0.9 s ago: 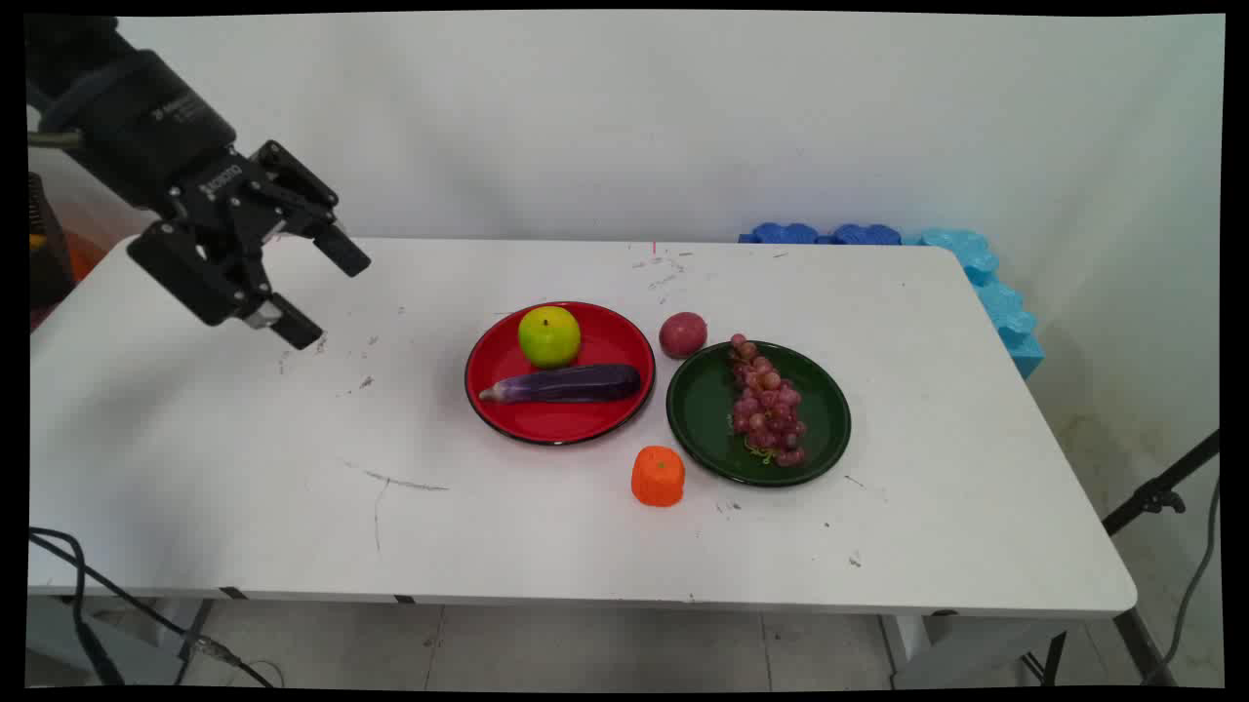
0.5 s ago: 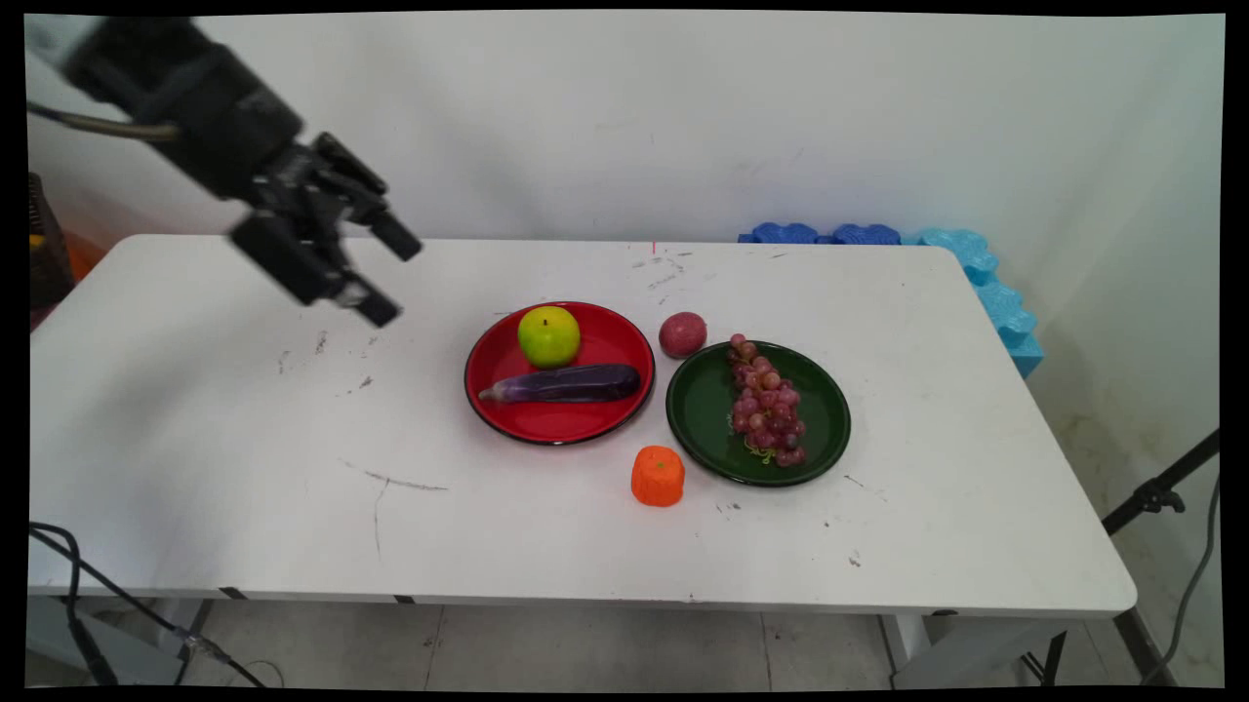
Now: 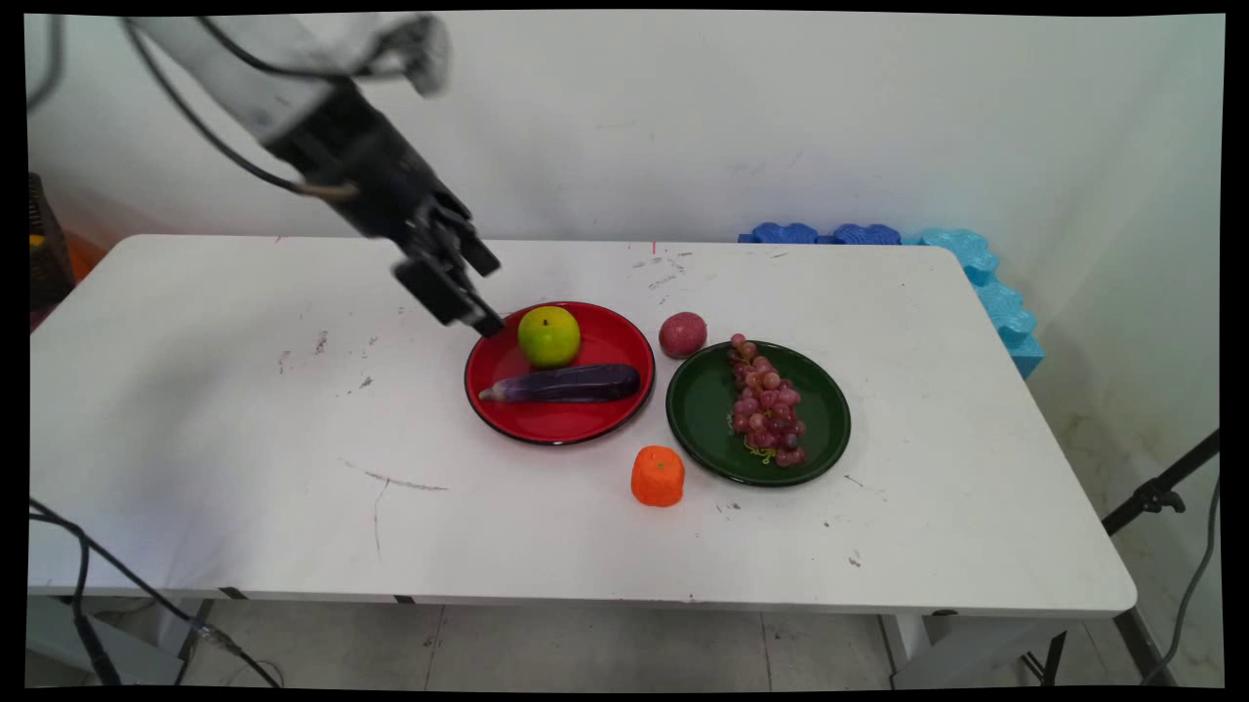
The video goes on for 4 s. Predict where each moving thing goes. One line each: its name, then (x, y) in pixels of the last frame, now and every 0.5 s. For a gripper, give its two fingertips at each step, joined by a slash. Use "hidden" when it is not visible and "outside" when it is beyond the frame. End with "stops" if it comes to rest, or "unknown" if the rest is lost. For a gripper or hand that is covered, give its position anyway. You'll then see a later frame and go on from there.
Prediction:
purple eggplant: (566, 384) (566, 384) (566, 384) (567, 382) (572, 374) (581, 350) (599, 353) (601, 433) (598, 495)
black two-finger gripper: (490, 271)/(494, 331) (534, 304)/(537, 362) (575, 332)/(567, 386) (602, 349)/(594, 397) (617, 355)/(612, 390) (635, 337)/(633, 364) (659, 334)/(657, 362) (662, 413)/(656, 443) (658, 480)/(653, 513)

